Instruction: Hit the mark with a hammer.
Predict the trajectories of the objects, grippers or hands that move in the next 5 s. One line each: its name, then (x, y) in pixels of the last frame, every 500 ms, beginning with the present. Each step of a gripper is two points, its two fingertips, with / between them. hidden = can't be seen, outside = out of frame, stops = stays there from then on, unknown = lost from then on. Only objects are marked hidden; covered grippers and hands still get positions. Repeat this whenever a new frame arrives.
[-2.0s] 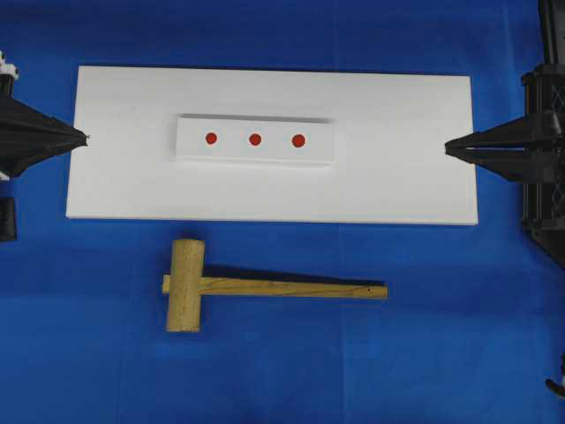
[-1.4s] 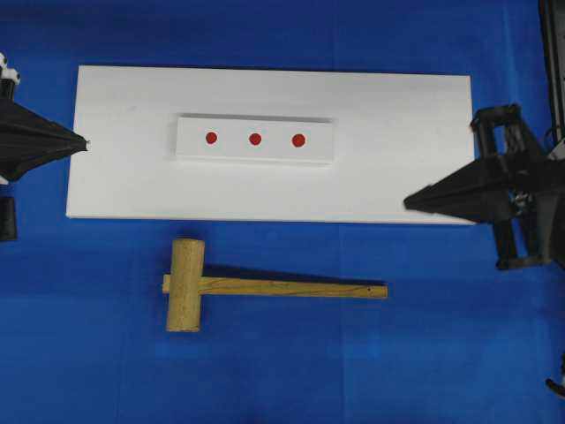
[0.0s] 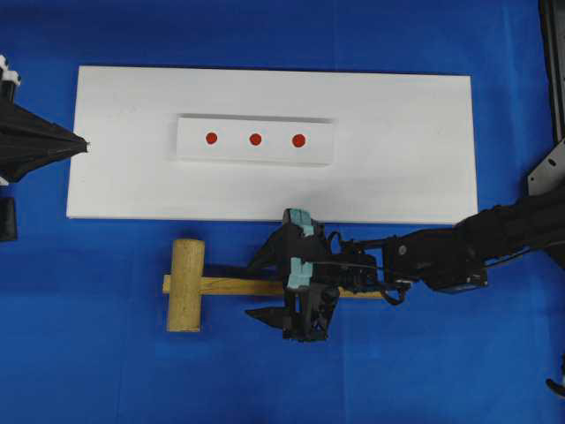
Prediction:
wooden mallet: (275, 286) (275, 286) (286, 287) (286, 279) (283, 193) (275, 158) (268, 124) stops
left gripper: (88, 142)/(87, 150) (88, 143)/(87, 151) (87, 142)/(87, 151) (85, 142)/(84, 150) (85, 141)/(84, 149) (85, 142)/(84, 150) (85, 142)/(84, 150) (85, 136)/(84, 144) (90, 115)/(88, 141) (106, 92)/(103, 140) (136, 94)/(136, 135)
right gripper: (248, 268)/(245, 312) (251, 273)/(246, 304) (250, 278)/(250, 298) (261, 267)/(262, 291) (256, 184)/(255, 205) (243, 146)/(247, 168) (229, 110)/(239, 134) stops

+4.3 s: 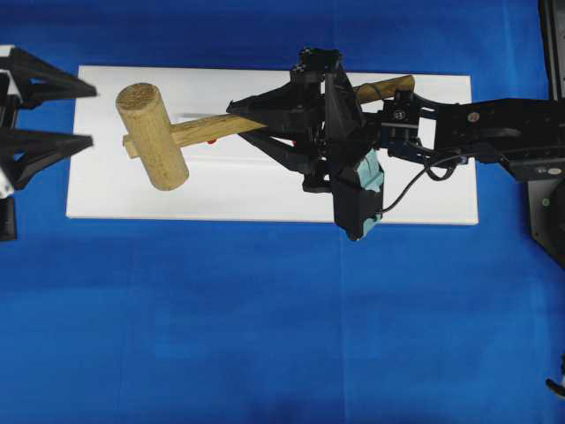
wooden mallet: (266, 122) (266, 121) (266, 120) (266, 120) (265, 123) (265, 130) (266, 137) (266, 137) (269, 134) (286, 126) (319, 117)
left gripper: (96, 92)/(93, 141) (126, 93)/(125, 137) (156, 95)/(157, 132) (181, 97)/(183, 129) (179, 101)/(182, 133) (178, 108)/(180, 144) (177, 114)/(177, 154) (177, 114)/(177, 155) (172, 108)/(172, 157) (149, 99)/(149, 159) (109, 97)/(109, 158)
right gripper: (226, 109)/(237, 133) (226, 107)/(237, 132) (227, 106)/(237, 130) (227, 102)/(237, 130) (228, 90)/(234, 138) (232, 98)/(236, 148) (235, 106)/(237, 159) (235, 121)/(236, 151) (238, 127)/(239, 142) (260, 120)/(259, 135) (302, 113)/(297, 129)

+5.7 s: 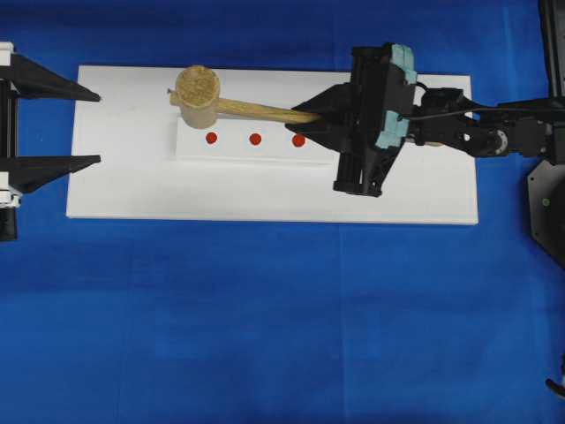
wooden mallet: (305, 114) (301, 119) (311, 129) (351, 118) (349, 133) (345, 139) (387, 130) (396, 142) (381, 147) (363, 142) (346, 137)
right gripper: (290, 110)/(285, 125) (288, 115)/(283, 130) (299, 126)/(293, 141) (338, 113)/(329, 130) (337, 128)/(330, 144) (331, 135)/(324, 151) (374, 126)/(364, 143) (385, 137)/(375, 153) (369, 142)/(360, 158) (350, 138)/(341, 155) (330, 134)/(323, 151)

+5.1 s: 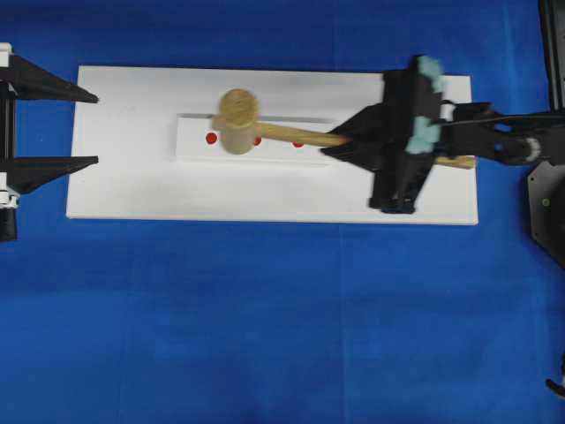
wooden mallet: (343, 136) (300, 147) (294, 148) (294, 148) (294, 148) (294, 148) (293, 148) (291, 148) (292, 154) (292, 164) (306, 162)
left gripper: (98, 99)/(98, 159) (100, 100)/(100, 160) (143, 105)/(145, 163) (207, 113)/(209, 162) (222, 120)/(224, 157) (222, 121)/(224, 156) (219, 124)/(223, 154) (214, 129)/(222, 150) (212, 138)/(221, 155) (214, 150)/(222, 167) (205, 148)/(214, 167)
right gripper: (327, 133)/(320, 150) (283, 144)/(279, 160) (277, 144)/(274, 161) (277, 144)/(274, 161) (278, 144)/(273, 161) (278, 145)/(273, 163) (273, 139)/(270, 169) (263, 127)/(265, 179) (263, 129)/(266, 180) (261, 150)/(268, 175) (275, 148)/(282, 172)

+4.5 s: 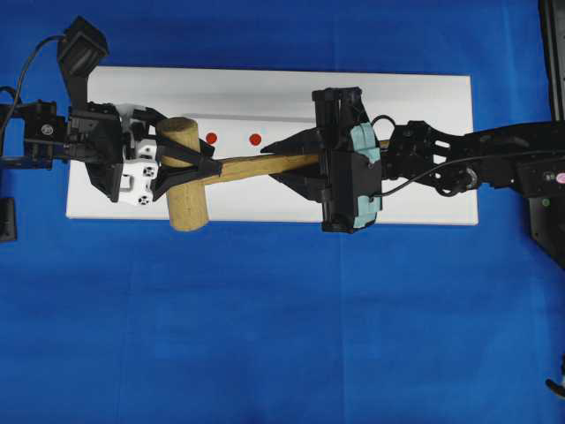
wooden mallet: (292, 164) (307, 161) (322, 159) (351, 158) (358, 167) (357, 206) (333, 270) (290, 297) (272, 300) stops
left gripper: (215, 150)/(222, 168) (205, 148)/(214, 167) (195, 145)/(206, 166) (157, 135)/(162, 162) (136, 126)/(138, 167) (129, 123)/(130, 177) (121, 120)/(122, 174) stops
right gripper: (260, 151)/(268, 175) (275, 148)/(283, 172) (290, 145)/(297, 168) (318, 146)/(322, 167) (327, 156)/(327, 177) (330, 194)/(328, 217) (311, 257)/(309, 280) (273, 286)/(270, 307) (255, 289)/(253, 309) stops

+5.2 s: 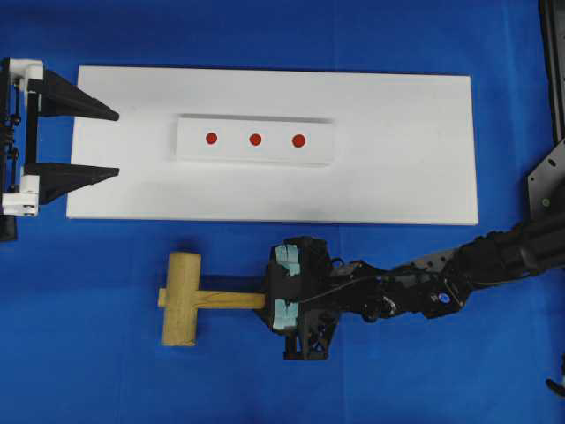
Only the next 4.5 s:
left gripper: (119, 117)/(119, 170) (119, 116)/(119, 170) (119, 116)/(119, 170) (119, 116)/(119, 170) (115, 115)/(115, 169) (93, 112)/(92, 169) (70, 114)/(69, 172) (55, 119)/(54, 174) (57, 129)/(55, 183) (58, 130)/(55, 184)
right gripper: (257, 291)/(252, 309) (263, 276)/(263, 313) (269, 262)/(273, 316) (275, 188)/(274, 242) (332, 118)/(327, 177) (411, 102)/(406, 163) (451, 110)/(445, 167) (459, 119)/(452, 171) stops

